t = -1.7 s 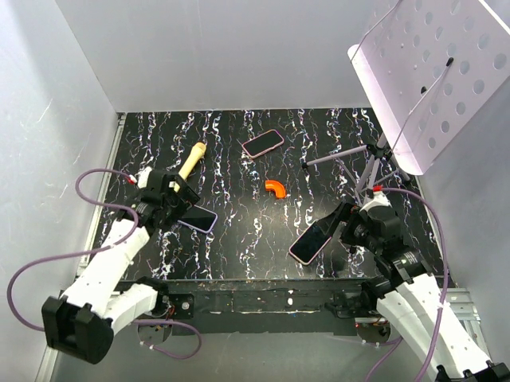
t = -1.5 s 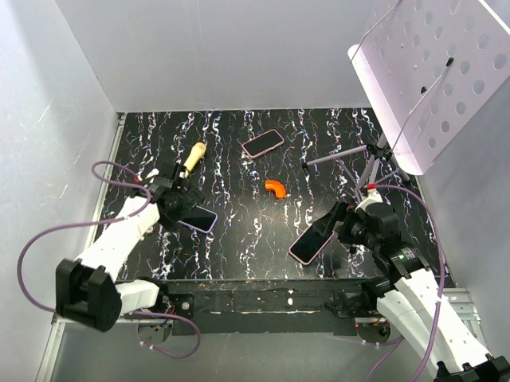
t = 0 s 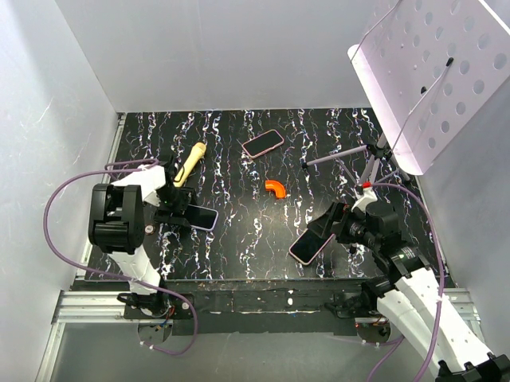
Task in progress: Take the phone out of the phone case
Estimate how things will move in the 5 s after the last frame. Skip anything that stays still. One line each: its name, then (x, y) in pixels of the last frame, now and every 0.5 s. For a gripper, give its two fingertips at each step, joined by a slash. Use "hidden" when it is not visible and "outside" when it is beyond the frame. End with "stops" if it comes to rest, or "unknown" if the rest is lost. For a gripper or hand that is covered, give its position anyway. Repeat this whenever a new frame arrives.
black smartphone: (196, 216) (215, 222) (228, 226) (233, 222) (249, 219) (281, 219) (267, 247) (259, 243) (254, 231) (253, 224) (253, 219)
lavender phone case: (196, 216) (215, 222) (228, 226) (233, 222) (249, 219) (281, 219) (267, 247) (259, 243) (254, 231) (253, 224) (253, 219)
robot's left gripper: (190, 226)/(196, 208) (197, 223)/(209, 210) (225, 230)/(235, 216) (233, 228)/(233, 207) (228, 232)/(233, 205) (204, 210)/(225, 203) (241, 226)/(253, 234) (258, 254)/(261, 258) (255, 244)/(256, 244) (257, 234)/(258, 234) (242, 243)/(246, 245)
robot's right gripper: (309, 224)/(329, 228) (289, 234)/(314, 233) (249, 236)/(269, 231) (239, 225)/(256, 221) (254, 221)/(256, 221) (280, 222)/(283, 220) (273, 249)/(274, 247) (273, 248)/(273, 246) (264, 237)/(268, 233) (256, 209)/(256, 209) (256, 202)/(256, 204)

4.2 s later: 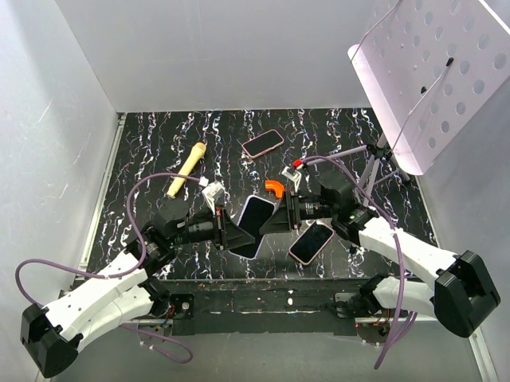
black smartphone: (253, 227) (253, 222) (253, 217) (254, 218) (254, 218) (259, 217) (262, 215) (265, 214) (269, 211) (268, 210) (266, 208)
lavender phone case: (253, 227) (253, 222) (253, 217) (254, 218) (254, 218) (259, 217) (262, 215) (265, 214) (269, 211) (268, 210) (266, 208)
robot's left gripper: (254, 238)/(255, 239) (256, 232)/(258, 234) (237, 243)/(241, 246) (248, 240)/(248, 240) (247, 240)/(248, 240) (239, 236)/(247, 235) (244, 238)/(248, 238) (252, 240)/(252, 241) (254, 234)/(254, 236) (262, 227)/(262, 228) (248, 240)/(251, 254)
robot's right gripper: (260, 229)/(263, 228) (255, 206)/(254, 207) (257, 201)/(256, 203) (255, 202)/(254, 204) (245, 209)/(244, 211) (245, 213)/(245, 214) (251, 207)/(250, 208) (253, 207)/(253, 208) (257, 202)/(255, 203) (254, 203)/(253, 205) (252, 202)/(252, 203)

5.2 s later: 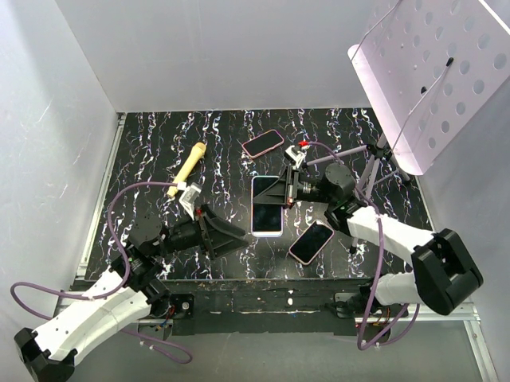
black smartphone: (267, 206) (269, 203) (270, 201) (272, 202) (275, 201) (279, 200) (280, 197) (280, 194) (278, 188) (267, 183) (263, 188)
lavender phone case: (267, 206) (269, 203) (270, 201) (272, 202) (275, 201) (279, 200) (280, 197) (280, 194) (278, 188) (267, 183) (263, 188)
robot's left gripper: (245, 232)/(248, 241) (250, 226)/(252, 231) (256, 226)/(257, 228) (260, 227)/(260, 228) (263, 230)/(262, 232) (266, 227)/(266, 228) (270, 224)/(269, 226) (271, 223)/(270, 224) (271, 213)/(272, 213) (265, 202)/(266, 202) (256, 196)/(257, 196)
robot's right gripper: (254, 199)/(254, 200) (257, 195)/(257, 196) (257, 193)/(257, 194) (257, 191)/(257, 192) (263, 195)/(262, 196) (267, 191)/(265, 192) (267, 186)/(266, 188) (267, 184)/(265, 186) (263, 178)/(262, 178) (258, 169)/(257, 171) (253, 165)/(253, 167)

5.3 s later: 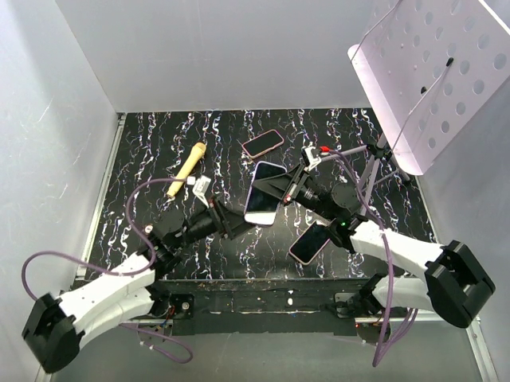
black smartphone: (265, 193) (273, 194) (274, 192) (274, 190) (275, 188) (274, 187) (273, 186) (273, 185) (272, 185) (269, 182) (266, 180)
lavender phone case: (265, 193) (273, 194) (274, 192) (274, 190) (275, 188) (274, 187) (273, 186) (273, 185) (272, 185) (269, 182) (266, 181)
robot's left gripper: (253, 216)/(258, 219) (243, 236)/(244, 241) (258, 221)/(254, 220) (258, 221)/(257, 218) (258, 217)/(257, 213) (256, 214)/(254, 209) (251, 213)/(248, 208) (253, 212)/(252, 207) (256, 210)/(256, 204) (255, 203)/(255, 201) (254, 200)/(256, 199)
robot's right gripper: (255, 181)/(254, 182) (264, 179)/(264, 180) (263, 180)/(263, 181) (264, 179)/(263, 180) (264, 177)/(263, 178) (264, 175)/(264, 176) (262, 176)/(262, 177) (261, 175)/(261, 176) (261, 175)/(262, 176) (260, 170)/(261, 170) (248, 174)/(248, 175)

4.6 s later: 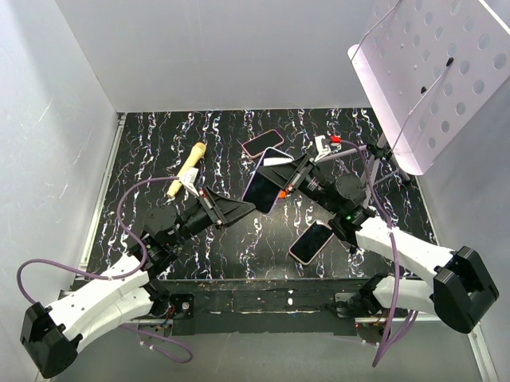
black smartphone: (268, 181) (265, 180) (255, 176) (235, 167) (232, 165) (231, 164) (233, 175) (233, 201) (235, 224) (242, 206) (247, 197)
lavender phone case: (268, 181) (265, 181) (255, 177) (235, 168) (232, 167) (232, 168) (255, 164) (270, 182) (276, 193) (284, 195) (286, 198)
robot's left gripper: (253, 204)/(253, 203) (257, 200)/(258, 199) (251, 183)/(251, 183) (236, 178)/(236, 177) (234, 177)/(234, 176) (235, 178)/(235, 177) (236, 185)/(236, 184) (234, 213)/(234, 213) (238, 250)/(238, 250) (246, 211)/(247, 210) (253, 203)/(253, 202)
robot's right gripper: (257, 170)/(258, 170) (247, 176)/(248, 177) (248, 199)/(252, 200) (251, 203)/(253, 204) (241, 191)/(242, 192) (238, 188)/(239, 189) (259, 173)/(261, 174) (276, 205)/(277, 205) (283, 211)/(284, 211) (289, 212)/(290, 212) (291, 216)/(293, 217)

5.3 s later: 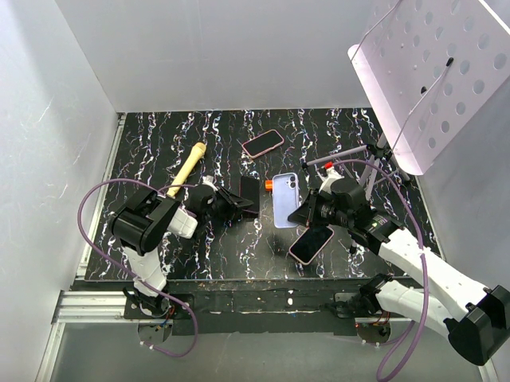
lavender phone case: (286, 201) (286, 201) (284, 206) (281, 214) (258, 250) (248, 261) stops
robot's left gripper: (251, 204)/(252, 202) (248, 210)/(253, 199) (246, 214)/(255, 196) (240, 221)/(254, 201) (216, 216)/(233, 200) (205, 209)/(224, 196) stops
robot's right gripper: (290, 217)/(292, 218) (290, 218)/(292, 218) (290, 221)/(292, 221) (288, 230)/(289, 231) (265, 264)/(266, 264) (253, 274)/(254, 275) (254, 270)/(256, 272) (247, 263)/(260, 273) (256, 268)/(276, 269) (248, 271)/(267, 270) (242, 269)/(260, 269)

